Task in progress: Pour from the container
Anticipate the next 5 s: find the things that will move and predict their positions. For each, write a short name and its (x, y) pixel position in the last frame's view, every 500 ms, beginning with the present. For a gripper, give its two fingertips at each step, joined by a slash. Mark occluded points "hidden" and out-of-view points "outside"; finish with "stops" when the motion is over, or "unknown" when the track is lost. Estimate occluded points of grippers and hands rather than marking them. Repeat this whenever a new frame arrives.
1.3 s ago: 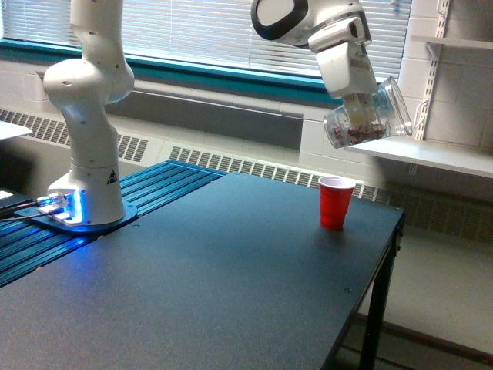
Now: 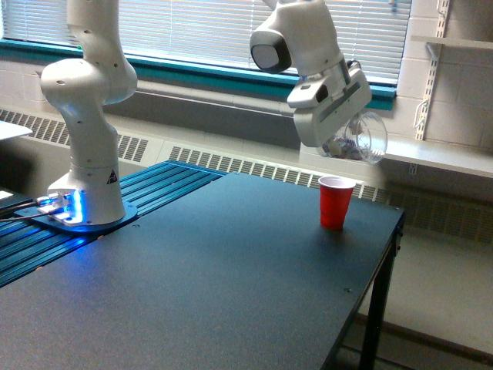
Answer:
clear plastic container: (353, 137) (340, 138) (323, 144) (315, 160) (317, 163) (317, 161) (319, 167) (324, 166) (324, 156) (323, 148) (315, 147)
gripper: (346, 143)/(349, 141) (336, 143)/(338, 141) (322, 148)/(322, 146) (313, 162)/(314, 161) (315, 166)/(315, 164) (316, 164)/(316, 162) (317, 168)/(317, 167) (322, 168)/(322, 167) (319, 161)/(319, 160) (323, 148)/(323, 147) (314, 149)/(314, 148)

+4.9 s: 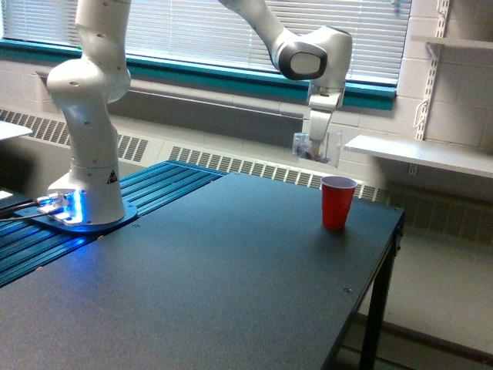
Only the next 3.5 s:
clear plastic container: (318, 147) (310, 148) (309, 147) (308, 147) (308, 146) (308, 147) (310, 148) (313, 148)
gripper: (317, 148)/(317, 147) (307, 149)/(307, 149) (307, 148)/(308, 148) (305, 149)/(305, 148) (306, 147)/(307, 146) (305, 148)/(306, 147) (306, 149)/(307, 148) (311, 148)/(312, 147)

